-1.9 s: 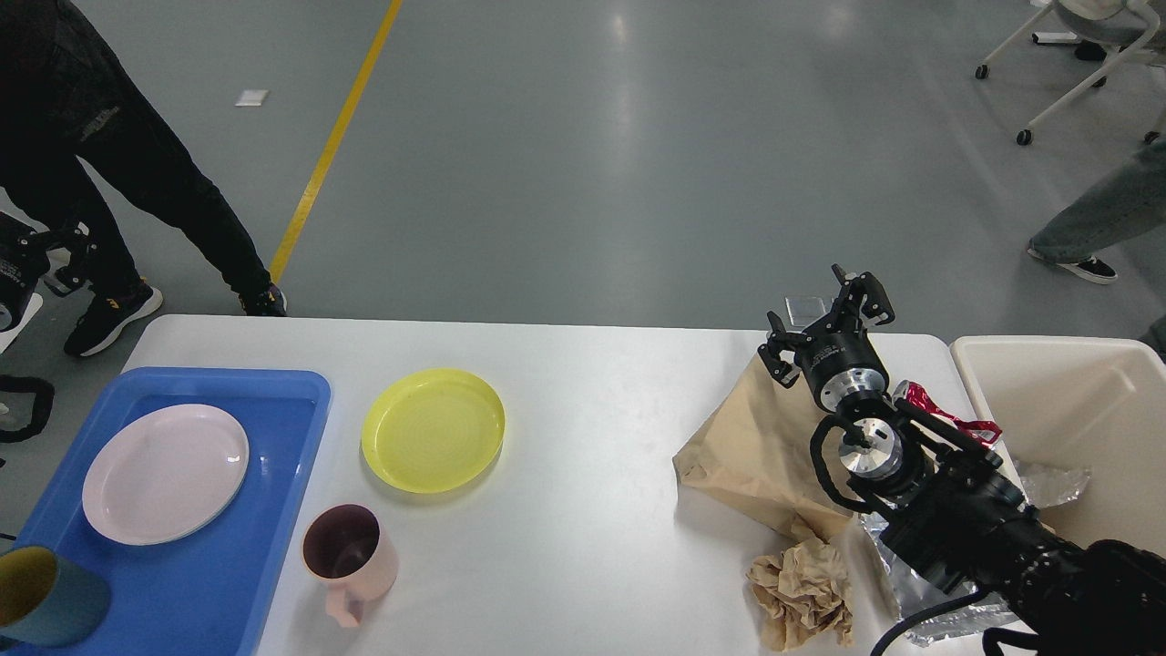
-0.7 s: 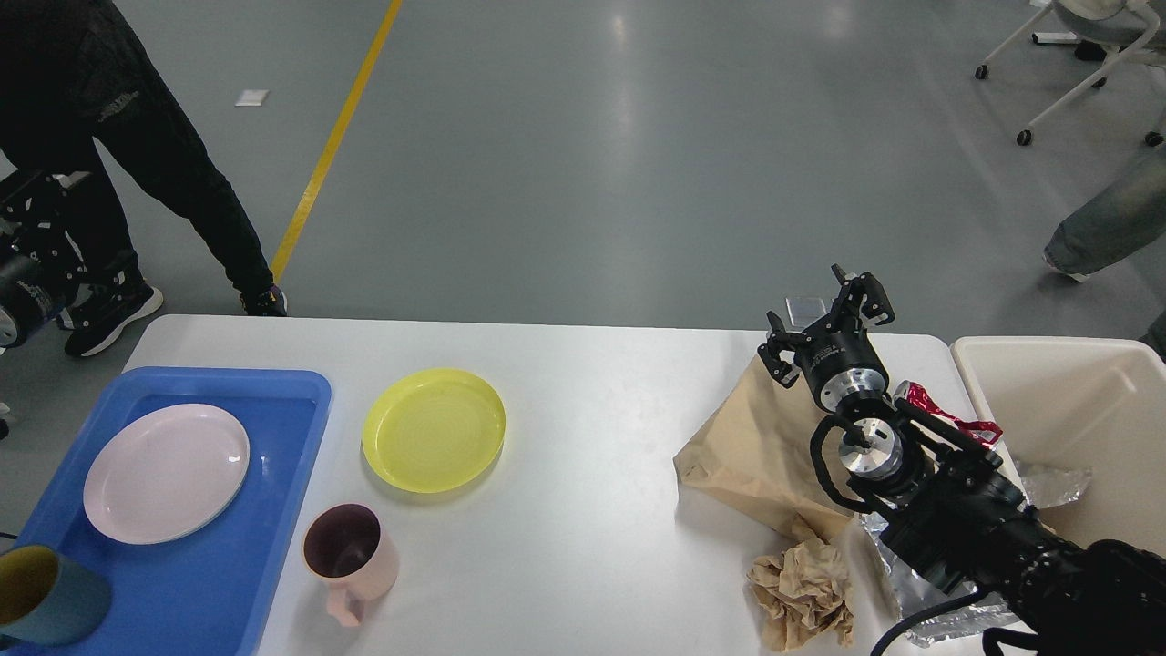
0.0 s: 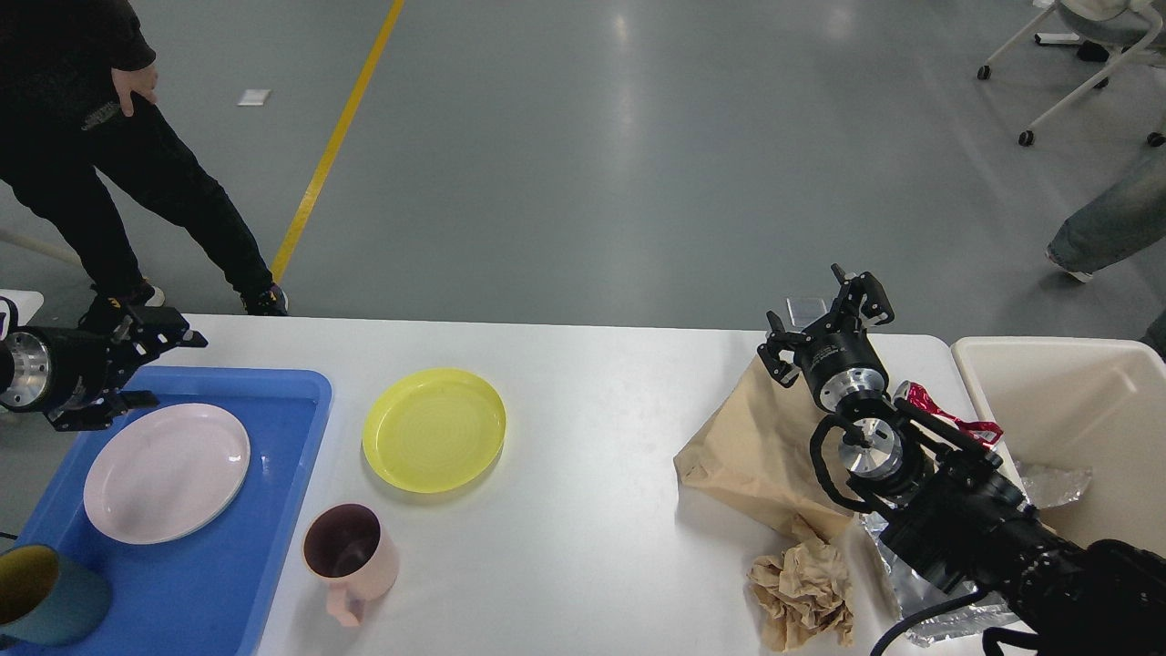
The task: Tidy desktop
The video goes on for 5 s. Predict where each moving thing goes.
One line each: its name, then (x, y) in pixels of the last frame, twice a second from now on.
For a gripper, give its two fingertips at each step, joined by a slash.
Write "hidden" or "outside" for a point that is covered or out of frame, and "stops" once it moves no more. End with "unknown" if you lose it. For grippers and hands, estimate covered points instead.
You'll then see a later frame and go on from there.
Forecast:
pink mug: (350, 561) (350, 561) (350, 561) (350, 561) (350, 561) (347, 563) (337, 574) (332, 559) (244, 493) (207, 526) (183, 573)
robot's left gripper: (203, 351)/(154, 403) (248, 441)/(173, 480) (273, 498)/(185, 518) (303, 547)/(216, 558) (321, 566)/(240, 577) (305, 563)/(268, 568) (299, 576)/(299, 576) (296, 559)/(296, 559) (208, 491)/(208, 491) (128, 574)/(128, 574) (147, 588)/(136, 593)

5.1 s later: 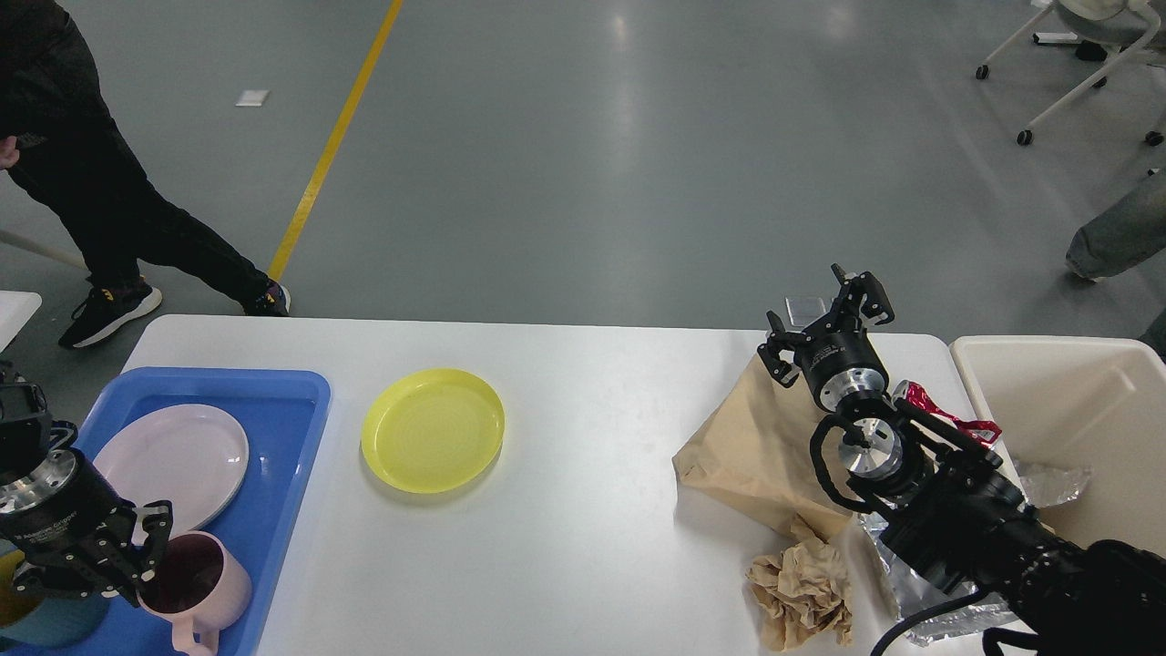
yellow plate: (434, 430) (434, 430) (434, 430) (434, 430) (434, 430) (434, 430) (434, 430) (432, 434) (425, 450) (431, 469) (406, 457)
robot's left gripper: (149, 596)/(134, 603) (172, 554)/(81, 593) (208, 425)/(118, 448) (263, 368)/(184, 379) (345, 384)/(277, 397) (390, 446)/(326, 461) (395, 450)/(336, 467) (382, 470)/(357, 479) (379, 493)/(364, 499) (364, 506)/(364, 506) (336, 491)/(336, 491)

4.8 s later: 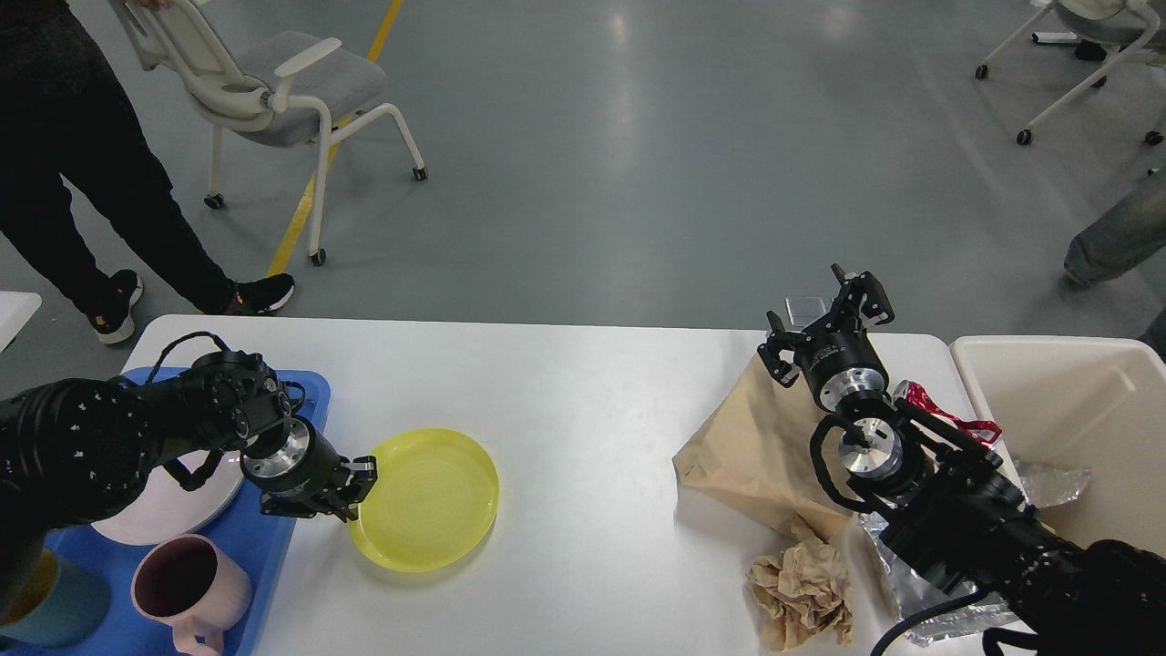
yellow plate: (423, 499) (367, 358) (321, 256) (161, 345) (143, 435) (158, 459) (166, 472) stops
robot's left gripper: (348, 510)/(348, 510) (285, 378)/(285, 378) (217, 278)/(217, 278) (59, 389)/(59, 389) (52, 476)/(52, 476) (75, 477)/(56, 490) (106, 456)/(34, 505) (148, 361)/(112, 423) (139, 314)/(147, 380) (138, 238)/(175, 300) (121, 173)/(193, 220)

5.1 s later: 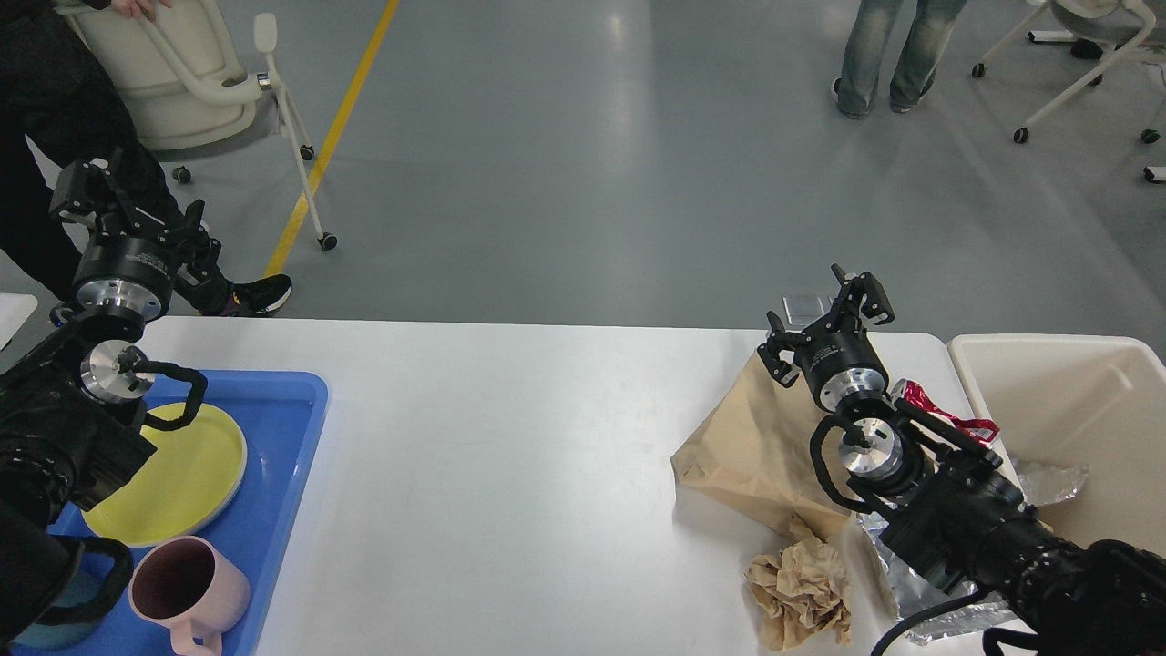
robot's left gripper: (118, 157)/(192, 206) (129, 150)/(206, 197) (190, 230)/(260, 270) (177, 228)/(250, 265) stops
robot's right gripper: (828, 264)/(771, 307) (829, 264)/(771, 307) (829, 264)/(771, 307) (829, 264)/(771, 307) (829, 264)/(771, 307) (828, 264)/(770, 308) (923, 239)/(861, 284) (958, 244)/(894, 288) (941, 212)/(876, 259) (798, 199)/(808, 262) (775, 309)/(842, 334)

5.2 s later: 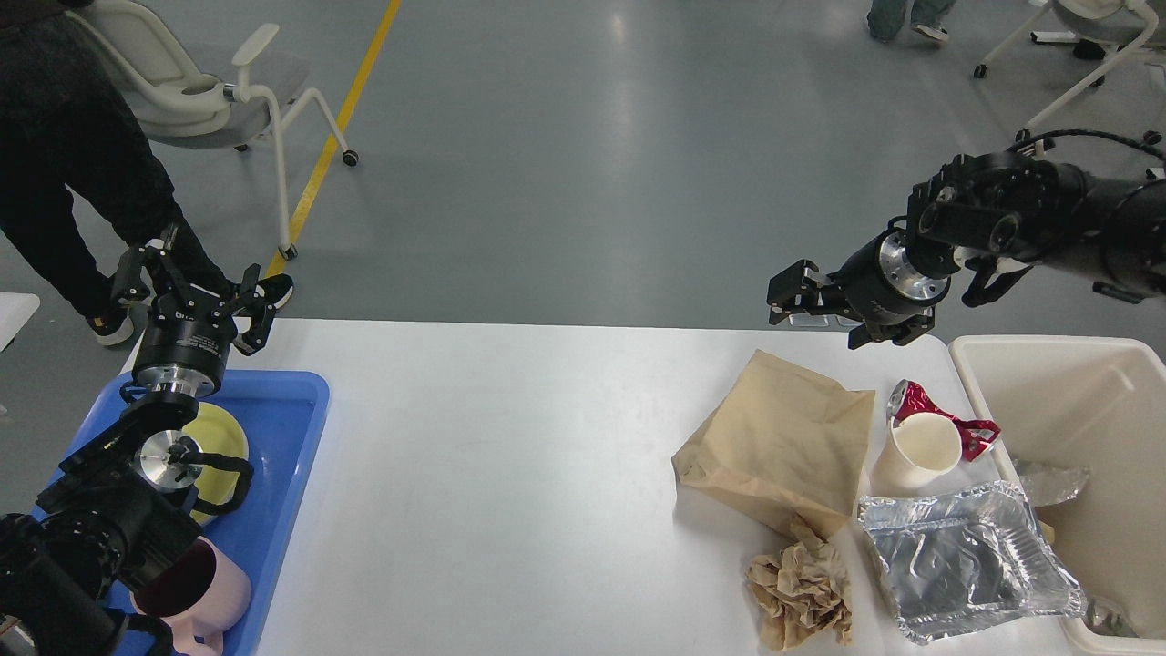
brown paper bag: (780, 446) (780, 446) (780, 446) (777, 444) (766, 439) (763, 402) (834, 240) (1040, 245) (1141, 454) (1112, 551) (1115, 561)
robot's right gripper: (773, 320)/(846, 341) (810, 319)/(900, 330) (812, 436)/(889, 463) (808, 479)/(875, 511) (814, 489)/(814, 489) (792, 436)/(792, 436) (867, 232)/(867, 232) (1093, 298)/(1093, 298) outside (1065, 332)/(1132, 383) (801, 258)/(883, 275)

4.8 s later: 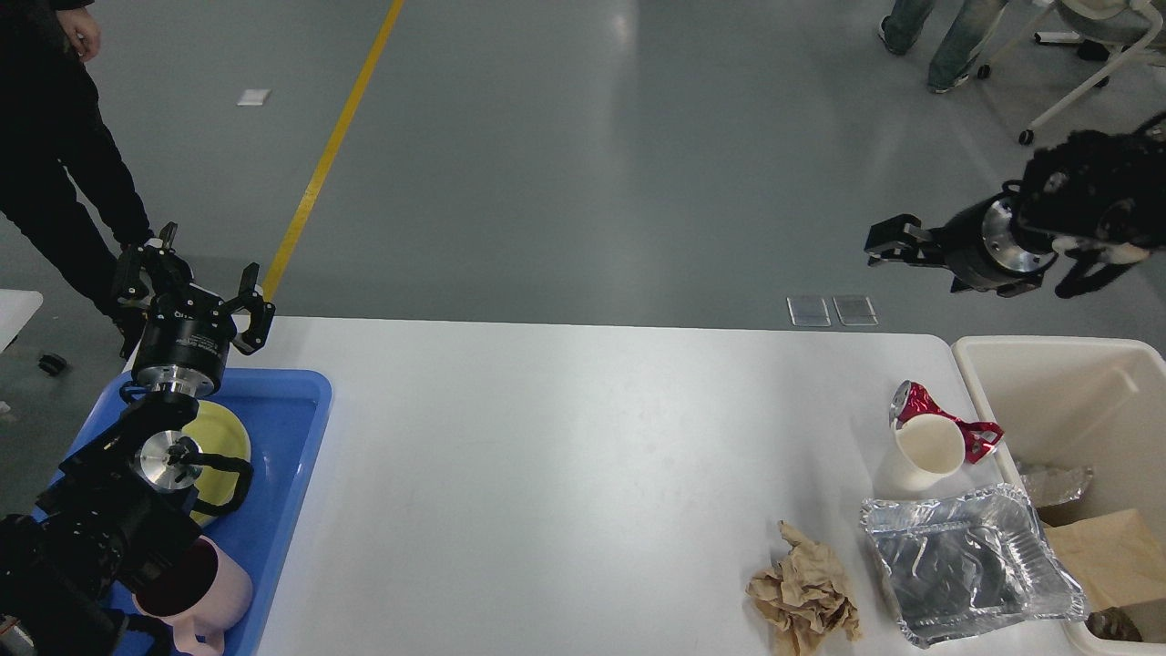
brown paper bag: (1115, 561) (1115, 561) (1115, 561) (1115, 561) (1115, 561) (1115, 561) (1115, 561) (1114, 560) (1091, 546) (1069, 532) (1069, 532)
white paper cup: (918, 456) (918, 456) (918, 456) (918, 456) (912, 458) (913, 405) (950, 238) (1084, 253) hidden hidden hidden
robot's right gripper: (866, 260)/(943, 282) (776, 287)/(866, 296) (842, 414)/(919, 433) (876, 441)/(905, 449) (886, 445)/(886, 445) (892, 403)/(892, 403) (930, 166)/(930, 166) (1086, 250)/(1086, 250) (1103, 420)/outside (969, 309)/(1029, 352) (782, 305)/(860, 323)

